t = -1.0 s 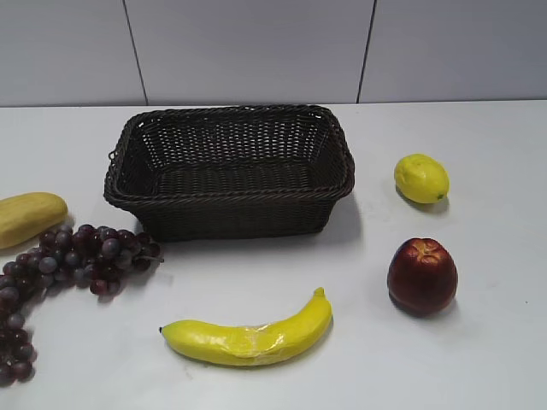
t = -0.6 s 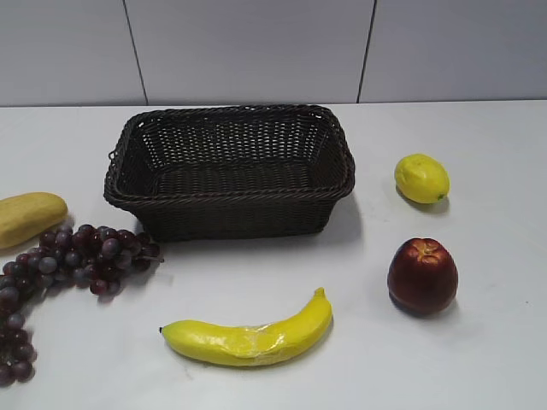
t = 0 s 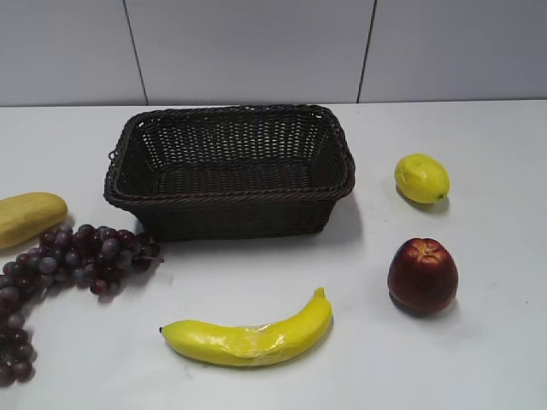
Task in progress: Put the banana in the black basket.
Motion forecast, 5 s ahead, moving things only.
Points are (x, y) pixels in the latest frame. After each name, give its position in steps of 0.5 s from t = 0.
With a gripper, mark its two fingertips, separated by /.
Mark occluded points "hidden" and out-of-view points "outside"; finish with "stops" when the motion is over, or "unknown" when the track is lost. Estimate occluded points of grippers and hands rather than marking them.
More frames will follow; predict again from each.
yellow banana: (250, 338) (250, 338) (250, 338) (250, 338) (250, 332) (237, 263) (205, 91) (229, 123) (229, 151) (228, 179) (228, 179)
robot's right gripper: outside (404, 260)/(425, 205) (271, 339)/(279, 278) (248, 364)/(254, 313) (256, 378)/(260, 335) (244, 309)/(245, 281) (203, 104)/(204, 76) (215, 150)/(219, 104) (266, 97)/(299, 71) (433, 88)/(477, 83) outside

